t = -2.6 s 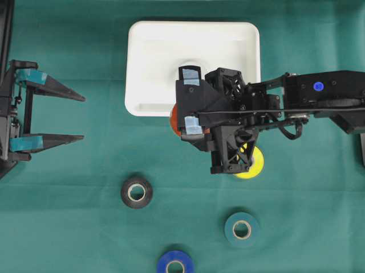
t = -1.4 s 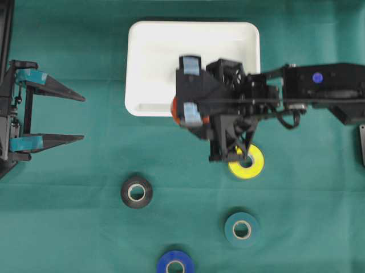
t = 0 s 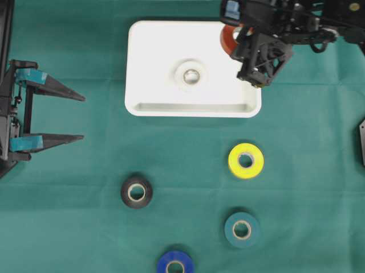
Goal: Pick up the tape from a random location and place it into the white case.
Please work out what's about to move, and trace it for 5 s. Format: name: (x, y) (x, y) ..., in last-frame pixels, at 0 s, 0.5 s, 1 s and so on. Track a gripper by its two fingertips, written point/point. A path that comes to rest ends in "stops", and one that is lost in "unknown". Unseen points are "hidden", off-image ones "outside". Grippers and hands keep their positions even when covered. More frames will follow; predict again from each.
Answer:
red tape roll: (240, 39) (241, 40) (242, 40) (241, 41) (241, 42) (234, 56) (231, 70) (231, 74) (231, 75) (230, 78) (230, 78)
robot's right gripper: (228, 56)/(234, 42) (231, 56)/(238, 42) (231, 55)/(238, 42) (231, 56)/(237, 42) (231, 56)/(237, 42) (223, 70)/(229, 58) (220, 85)/(225, 74) (220, 87)/(226, 77) (219, 90)/(227, 74) (219, 95)/(233, 68) (224, 75)/(239, 44)

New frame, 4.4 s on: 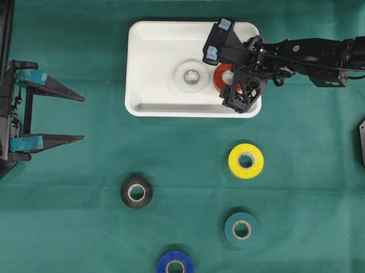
robot's left gripper: (85, 98)/(82, 139) (85, 98)/(82, 139) (85, 99)/(82, 140) (85, 98)/(82, 139) (85, 99)/(82, 140) (85, 99)/(82, 140) (85, 99)/(82, 140) (85, 100)/(81, 140) (84, 100)/(81, 141) (82, 138)/(70, 178) (78, 157)/(61, 197)
robot's right gripper: (217, 96)/(231, 69) (223, 78)/(238, 48) (223, 81)/(237, 50) (211, 130)/(218, 94) (217, 132)/(223, 95) (258, 132)/(261, 92) (298, 136)/(299, 97) (305, 142)/(305, 106) stops

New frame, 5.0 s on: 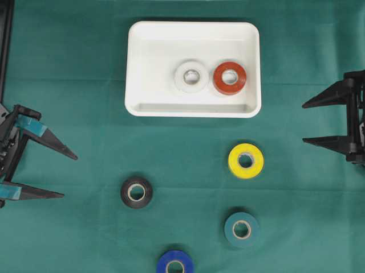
robot's left gripper: (78, 157)/(61, 197) (102, 180)/(83, 219) (164, 210)/(147, 252) (194, 228)/(176, 271) (195, 231)/(178, 272) (197, 238)/outside (197, 238)/outside (197, 240)/outside (197, 241)/outside (198, 241)/outside (197, 240)/outside

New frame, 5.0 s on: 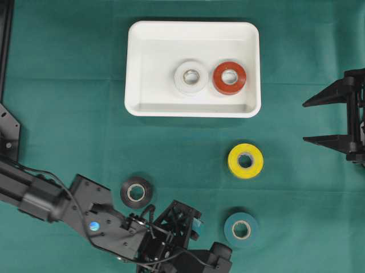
robot's left gripper: (197, 240)/outside (197, 239)/(182, 272) (194, 238)/(179, 268) (192, 242)/(181, 264) (187, 251)/(183, 259) (189, 251)/(185, 259) (190, 252)/(185, 260) (193, 260)/(188, 269) (188, 258)/(182, 268) (185, 259)/(179, 270) (185, 259)/(179, 270)

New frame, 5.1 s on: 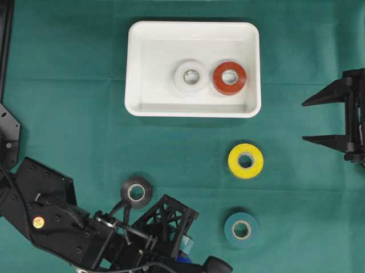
blue tape roll: (175, 272) (174, 272) (174, 268) (180, 232) (196, 156) (194, 91) (188, 58) (173, 56) (166, 56) (161, 56) (159, 56)
robot's left gripper: (185, 259)/(179, 270) (184, 258)/(178, 269) (182, 257)/(177, 268) (192, 216)/(188, 227) (205, 128)/(204, 139) (196, 67)/(197, 78) (188, 33)/(190, 43) (175, 36)/(177, 45) (158, 37)/(161, 46) stops

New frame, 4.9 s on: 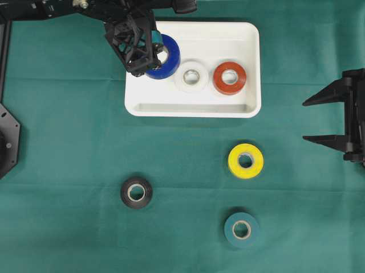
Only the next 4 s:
blue tape roll: (159, 56) (159, 56) (157, 64) (155, 78) (154, 81) (156, 85) stops
robot's left gripper: (158, 37)/(161, 46) (158, 37)/(161, 46) (158, 46)/(160, 55) (152, 65)/(155, 73) (152, 66)/(154, 73) (153, 57)/(160, 79) (152, 53)/(162, 83) (151, 42)/(161, 75) (150, 37)/(160, 71)

